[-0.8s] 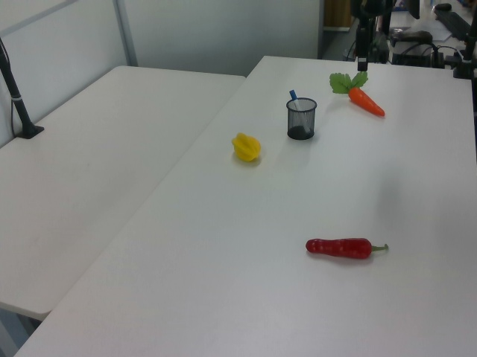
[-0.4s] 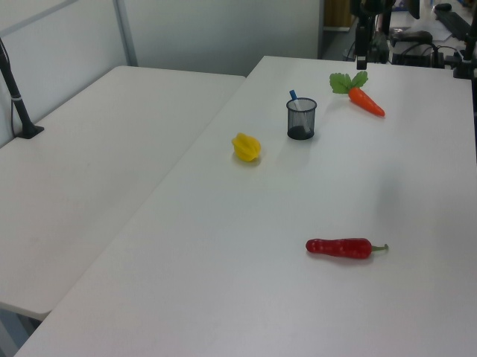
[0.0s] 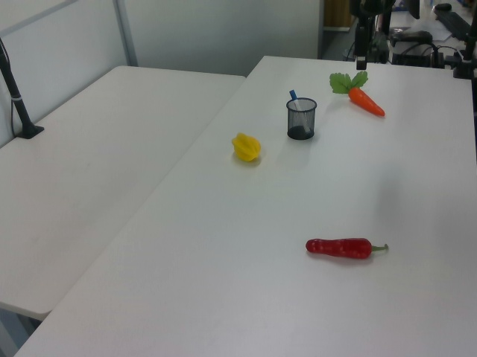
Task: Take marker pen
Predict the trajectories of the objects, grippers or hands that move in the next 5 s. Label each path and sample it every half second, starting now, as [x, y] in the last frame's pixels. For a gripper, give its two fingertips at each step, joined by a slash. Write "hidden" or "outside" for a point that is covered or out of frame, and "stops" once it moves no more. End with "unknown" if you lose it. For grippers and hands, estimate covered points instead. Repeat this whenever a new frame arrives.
blue and white marker pen: [300, 112] [300, 112] [300, 112] [300, 112] [300, 112] [300, 112] [300, 111] [298, 95] [298, 74] [304, 98] [316, 143]
gripper: [366, 52]/[361, 69] [349, 59]/[334, 73] [328, 71]/[309, 82] [310, 82]/[292, 92] [302, 88]/[287, 96] [296, 92]/[287, 96] [293, 93]/[289, 95] [290, 82]/[287, 84] [292, 42]/[288, 44] [289, 73]/[285, 75] [299, 129]/[297, 132]

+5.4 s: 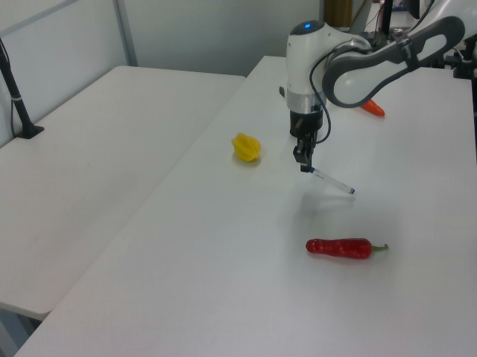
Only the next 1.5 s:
blue and white marker pen: [329, 180] [325, 192] [323, 198] [326, 190]
gripper: [307, 166]/[305, 169] [308, 165]/[303, 175] [313, 138]/[303, 157] [337, 91]/[329, 111]

